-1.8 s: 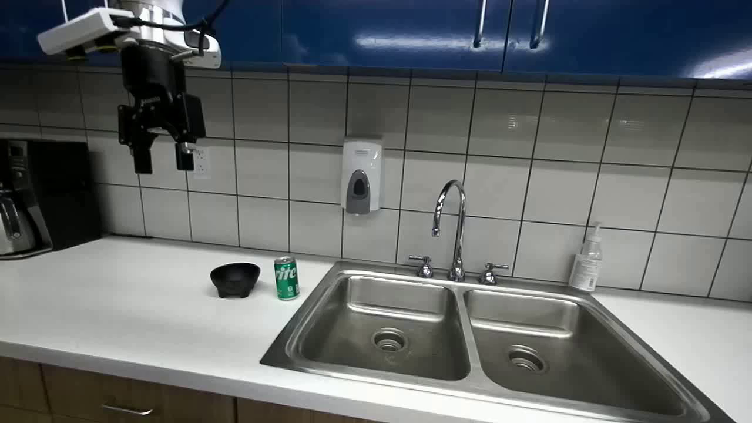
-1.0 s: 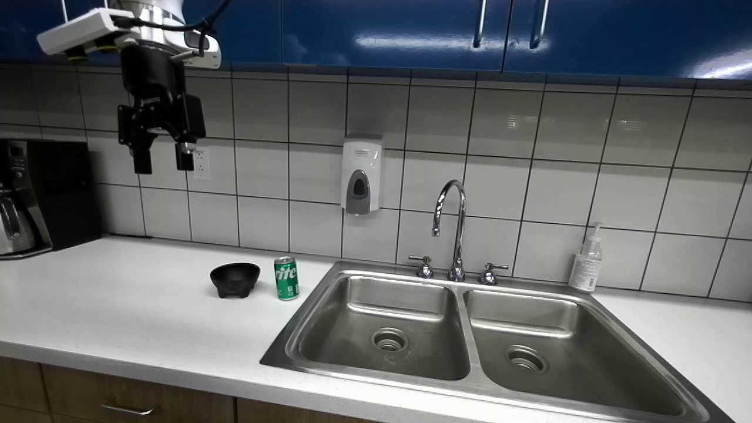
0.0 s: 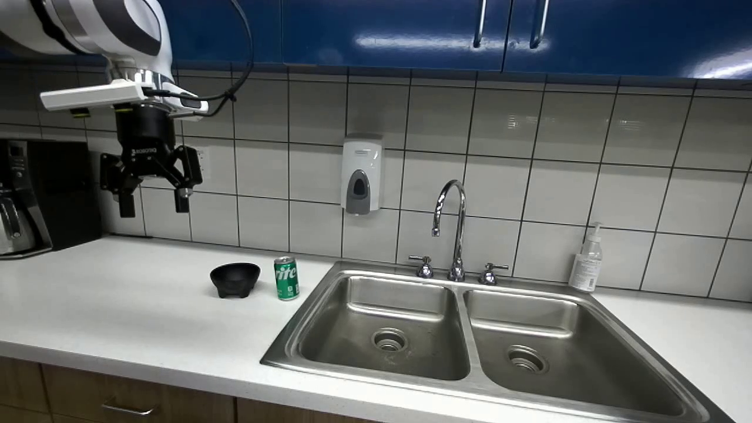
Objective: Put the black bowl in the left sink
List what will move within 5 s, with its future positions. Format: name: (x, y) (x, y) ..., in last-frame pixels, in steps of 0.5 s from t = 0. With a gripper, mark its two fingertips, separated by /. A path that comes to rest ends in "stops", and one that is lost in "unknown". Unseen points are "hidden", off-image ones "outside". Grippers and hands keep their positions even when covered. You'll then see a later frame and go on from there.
gripper: (184, 212)/(131, 217) (188, 235)/(137, 241) (198, 250)/(151, 260) (209, 254)/(166, 265) (211, 255)/(170, 264) (220, 261)/(183, 268) (223, 267)/(188, 273) (226, 270)/(192, 275) (227, 271)/(194, 276) (220, 277)/(206, 279) (215, 278)/(212, 278)

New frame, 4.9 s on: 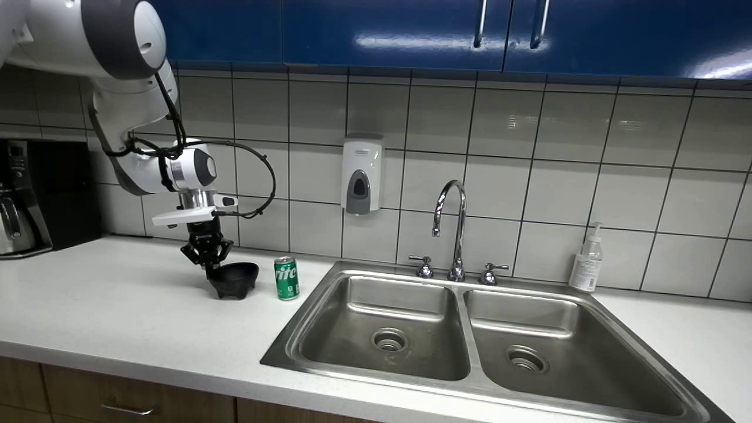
black bowl: (234, 280) (233, 279) (237, 261) (242, 242) (247, 223) (263, 219) (284, 227) (317, 238) (349, 253) (370, 270) (371, 294)
gripper: (215, 278)/(212, 278) (214, 277)/(211, 277) (209, 259)/(207, 259) (214, 241)/(212, 241) (228, 223)/(225, 223) (245, 217)/(242, 218) (265, 224)/(262, 224) (297, 234)/(295, 234) (335, 244)/(333, 244) (350, 264)/(348, 264) (353, 288)/(350, 287)

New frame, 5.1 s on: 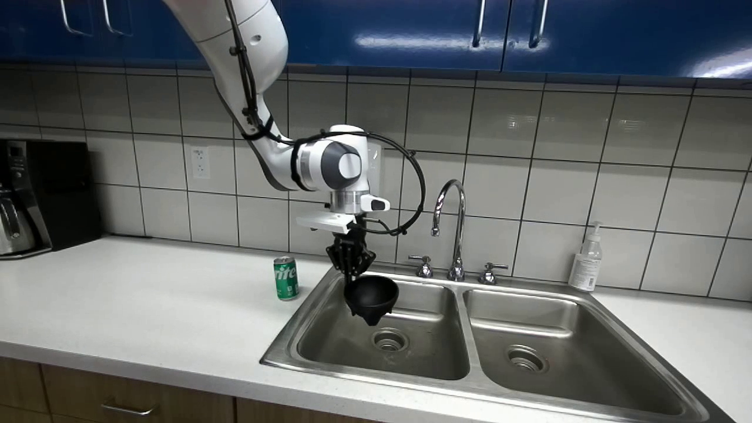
black bowl: (371, 297) (371, 313) (370, 330) (372, 340) (373, 347) (372, 355) (371, 360) stops
gripper: (352, 291)/(350, 290) (350, 309)/(348, 308) (351, 323)/(349, 322) (355, 331)/(353, 330) (357, 340)/(354, 339) (355, 346)/(353, 345) (354, 353)/(352, 352) (356, 355)/(353, 353) (365, 358)/(347, 348) (372, 348)/(347, 335) (376, 323)/(351, 311)

